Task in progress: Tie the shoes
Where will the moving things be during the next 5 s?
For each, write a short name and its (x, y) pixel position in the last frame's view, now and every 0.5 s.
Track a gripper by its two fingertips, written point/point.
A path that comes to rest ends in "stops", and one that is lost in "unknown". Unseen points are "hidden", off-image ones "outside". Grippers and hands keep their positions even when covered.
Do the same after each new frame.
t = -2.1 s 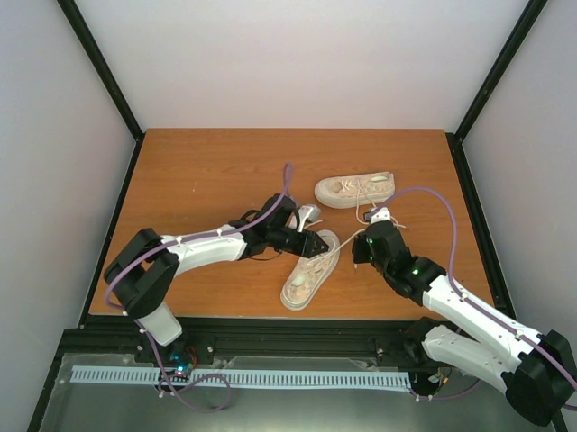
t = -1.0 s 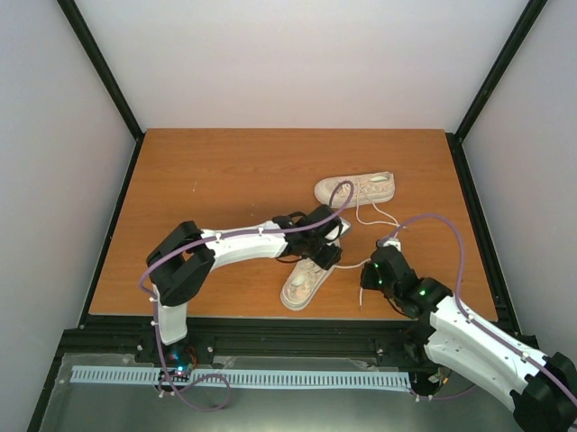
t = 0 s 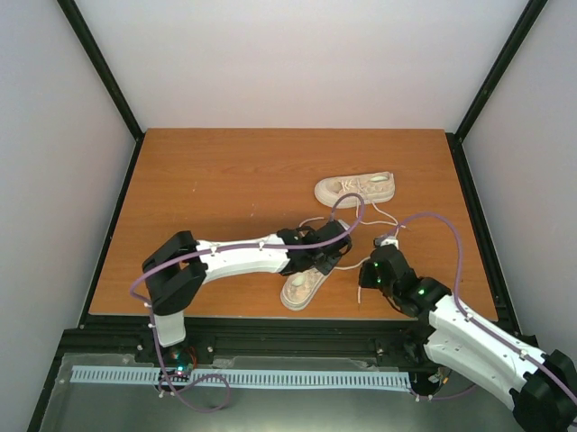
robot's left gripper: (326, 249)/(327, 249) (328, 258)/(328, 259) (328, 256)/(330, 257) (328, 253)/(334, 256) (329, 252)/(332, 254) (324, 258)/(324, 258) (315, 255)/(316, 255) stops
robot's right gripper: (365, 264)/(366, 264) (357, 242)/(358, 242) (347, 226)/(348, 226) (345, 227)/(346, 227) (345, 226)/(346, 226) (339, 216)/(340, 215) (310, 197)/(329, 194) (331, 236)/(352, 230) (313, 253)/(328, 242) (312, 253)/(326, 240) (314, 263)/(326, 251)

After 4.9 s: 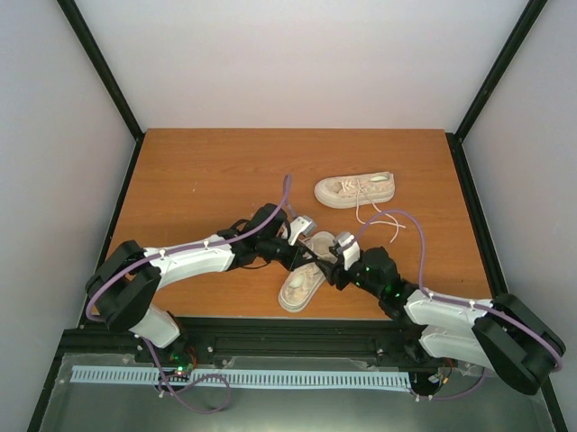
beige lace-up sneaker: (307, 272) (307, 272) (307, 272) (311, 271) (318, 270) (318, 270) stops
robot's left gripper: (315, 257)/(316, 257) (316, 257)/(316, 257) (316, 257)/(317, 258) (318, 258)/(320, 260) (319, 258)/(321, 260) (321, 257)/(325, 260) (328, 255)/(333, 257) (332, 251)/(336, 252) (333, 250)/(335, 252) (334, 251)/(334, 251) (326, 253)/(326, 253)
robot's right gripper: (315, 260)/(329, 249) (311, 268)/(320, 258) (308, 263)/(312, 259) (319, 261)/(320, 260) (327, 261)/(328, 260) (327, 261)/(328, 261) (327, 262)/(327, 262) (328, 262)/(328, 262) (331, 261)/(332, 260) (337, 259)/(338, 258) (330, 255)/(350, 247)

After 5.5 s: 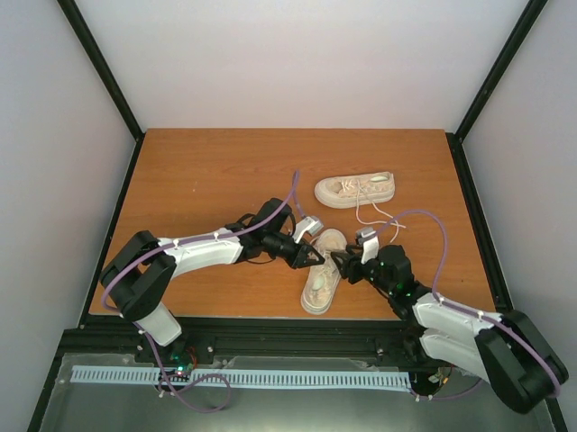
robot's right gripper: (332, 253)/(346, 246) (321, 255)/(331, 246) (313, 257)/(323, 246) (308, 249)/(309, 247) (329, 236)/(329, 236) (337, 233)/(339, 232) (345, 230)/(350, 229) (342, 256)/(358, 252) (333, 249)/(348, 243) (324, 244)/(338, 237) (330, 233)/(332, 232)

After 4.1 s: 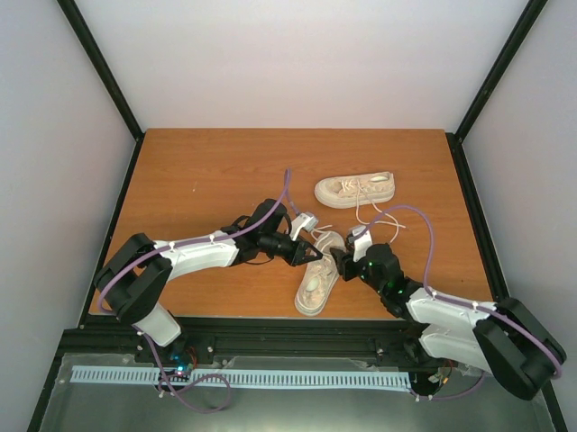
robot's right gripper: (331, 248)/(345, 242) (322, 242)/(336, 234) (333, 231)/(334, 231) (332, 220)/(333, 220) (342, 232)/(349, 230) (343, 247)/(363, 242) (339, 250)/(354, 246) (337, 241)/(347, 238) (318, 220)/(331, 215) (339, 239)/(356, 233) (325, 252)/(339, 242)

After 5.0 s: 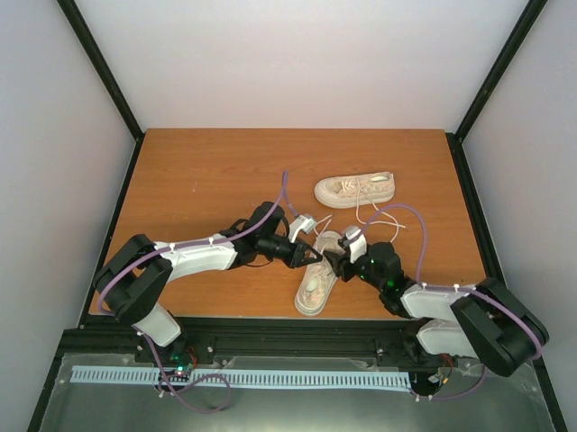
robot's left gripper: (321, 258)/(322, 258) (321, 258)/(322, 258) (321, 257)/(321, 257) (324, 252)/(324, 252) (323, 252)/(323, 252) (324, 246)/(325, 247) (319, 256)/(319, 256) (318, 256)/(318, 256) (316, 260)/(316, 260) (316, 260)/(316, 260) (315, 255)/(321, 260)
robot's right gripper: (324, 251)/(337, 241) (318, 244)/(327, 234) (334, 228)/(334, 227) (352, 228)/(353, 227) (359, 233)/(360, 233) (360, 228)/(361, 227) (346, 245)/(357, 242) (330, 247)/(352, 236) (315, 265)/(333, 249) (314, 263)/(326, 252) (325, 257)/(325, 256)

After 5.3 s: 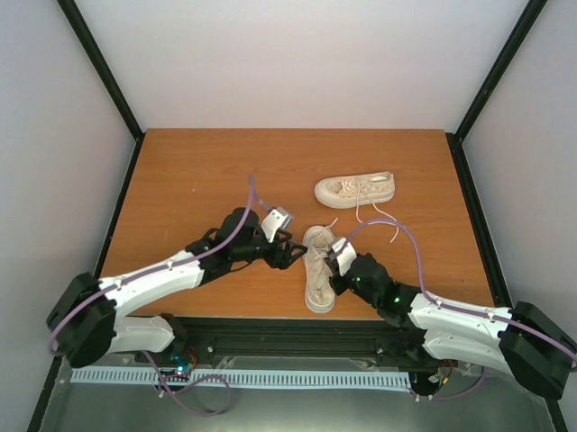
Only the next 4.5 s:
beige lace-up sneaker: (319, 269) (319, 269) (319, 269) (319, 269) (318, 270) (313, 274) (310, 277) (309, 279) stops
robot's left gripper: (292, 237)/(307, 250) (298, 244)/(318, 271) (307, 239)/(323, 262) (316, 246)/(322, 255) (319, 252)/(320, 253) (313, 257)/(314, 258) (309, 264)/(310, 264) (312, 266)/(312, 266) (303, 273)/(303, 274) (302, 272)/(302, 273)
robot's right gripper: (325, 257)/(326, 256) (325, 257)/(326, 256) (325, 257)/(326, 257) (326, 257)/(327, 256) (327, 253)/(328, 253) (322, 249)/(322, 249) (314, 259)/(315, 258) (315, 260)/(316, 260) (319, 258)/(333, 250) (308, 279)/(318, 266)

